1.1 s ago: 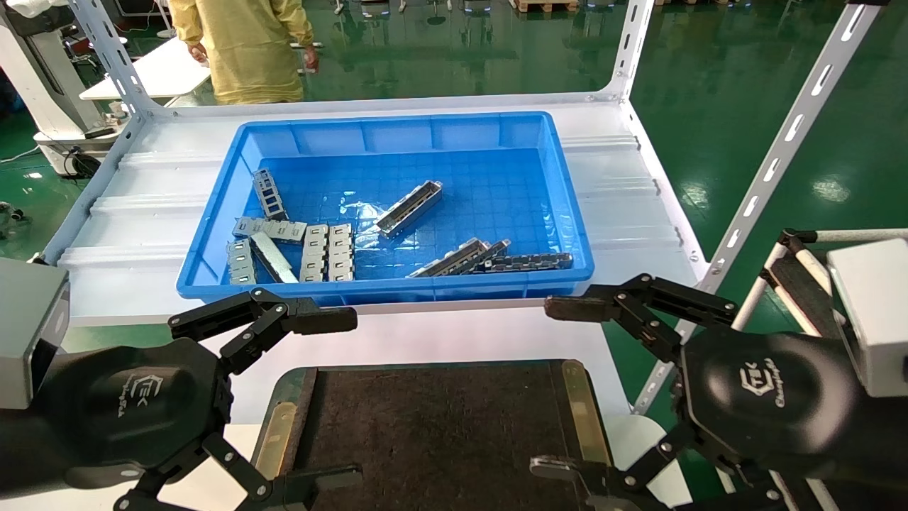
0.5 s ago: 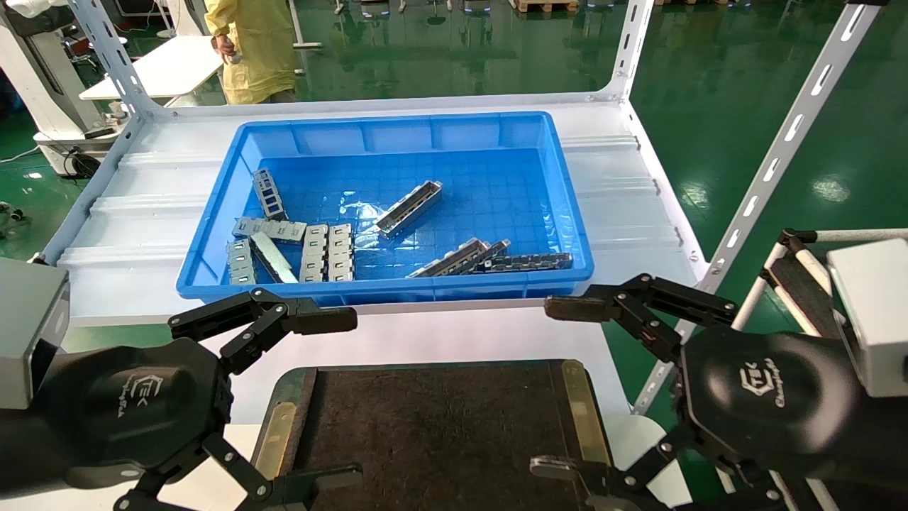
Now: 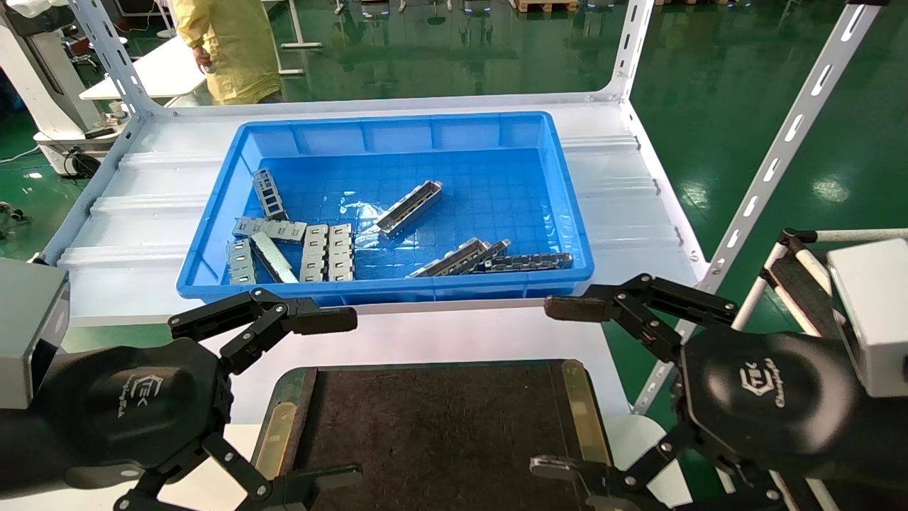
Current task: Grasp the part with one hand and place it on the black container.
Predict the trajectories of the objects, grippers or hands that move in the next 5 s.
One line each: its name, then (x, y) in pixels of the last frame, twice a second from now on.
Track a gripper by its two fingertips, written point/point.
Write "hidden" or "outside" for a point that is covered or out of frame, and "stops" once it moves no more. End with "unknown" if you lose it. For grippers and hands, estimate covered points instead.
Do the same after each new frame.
long gray metal part: (409, 207) (409, 207) (409, 207) (409, 207) (409, 207) (409, 207) (409, 207) (409, 207) (429, 193) (455, 176) (471, 223)
left gripper: (355, 318)/(360, 473) (367, 314)/(375, 456) (378, 240)/(405, 335) (383, 194)/(422, 257) (379, 191)/(421, 242) (374, 187)/(419, 227) (376, 189)/(417, 219) (388, 202)/(415, 221) (409, 191)/(430, 209) (433, 174)/(450, 192) (447, 219)/(460, 243)
right gripper: (546, 307)/(532, 464) (546, 307)/(532, 464) (546, 307)/(532, 464) (546, 307)/(532, 464) (545, 307)/(531, 463) (544, 308)/(530, 462) (537, 316)/(524, 450) (522, 335)/(512, 420) (517, 349)/(510, 400) (515, 361)/(512, 382) (514, 366)/(512, 375)

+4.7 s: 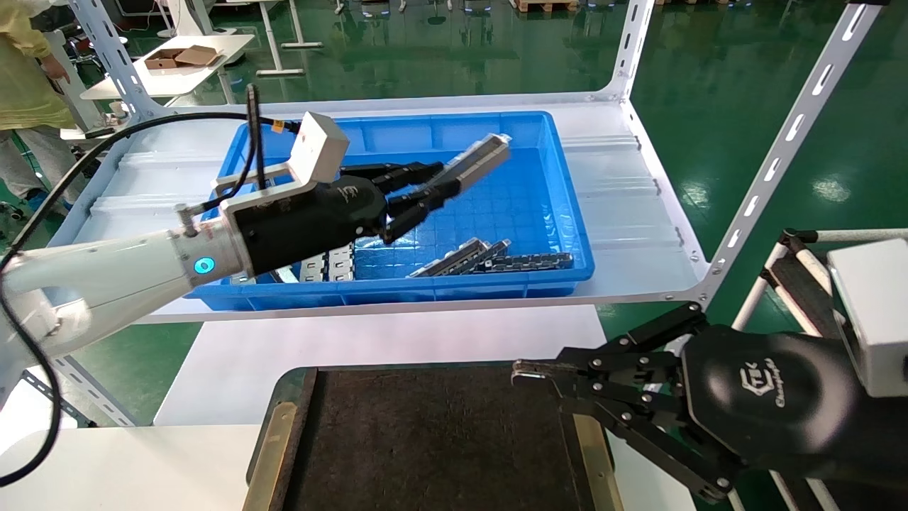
long gray metal part: (465, 169) (475, 258) (471, 350) (468, 442) (466, 442) (465, 420) (461, 420) (457, 419) (455, 420) (460, 422) (463, 423)
left gripper: (443, 168)/(458, 186) (450, 253)/(461, 281) (448, 347)/(461, 371) (447, 441)/(461, 462) (448, 445)/(464, 459) (450, 427)/(468, 433) (447, 426)/(465, 431) (444, 425)/(461, 429) (441, 426)/(461, 430) (436, 423)/(468, 428) (430, 412)/(470, 427)
right gripper: (514, 366)/(512, 375) (514, 366)/(512, 375) (514, 366)/(512, 375) (514, 366)/(512, 375) (514, 366)/(512, 375) (514, 366)/(512, 375) (514, 366)/(512, 375) (514, 366)/(512, 375) (514, 364)/(510, 382) (518, 346)/(510, 407) (528, 327)/(517, 432)

